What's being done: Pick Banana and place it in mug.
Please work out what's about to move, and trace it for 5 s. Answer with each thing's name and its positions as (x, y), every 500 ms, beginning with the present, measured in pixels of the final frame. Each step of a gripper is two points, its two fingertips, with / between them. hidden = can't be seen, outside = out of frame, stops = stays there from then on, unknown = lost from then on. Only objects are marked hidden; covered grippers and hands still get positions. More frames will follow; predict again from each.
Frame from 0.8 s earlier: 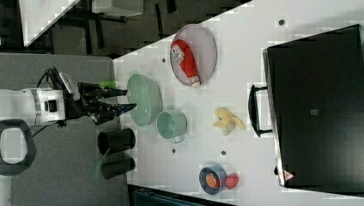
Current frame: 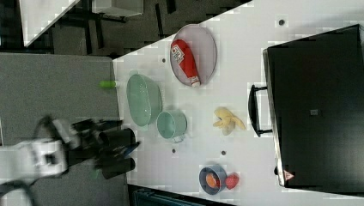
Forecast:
yellow plush peeled banana: (228, 120) (228, 120) (228, 120) (223, 120) (217, 119) (211, 119) (182, 119) (156, 122) (148, 126) (141, 130) (159, 126)
black robot gripper: (123, 122)/(140, 143) (165, 124)/(176, 136) (207, 125)/(213, 130) (216, 126)/(220, 128) (214, 126)/(218, 129) (212, 127)/(216, 129) (187, 128)/(190, 131) (161, 131)/(164, 134) (151, 133)/(155, 136) (141, 134)/(147, 137) (150, 131)/(158, 138)

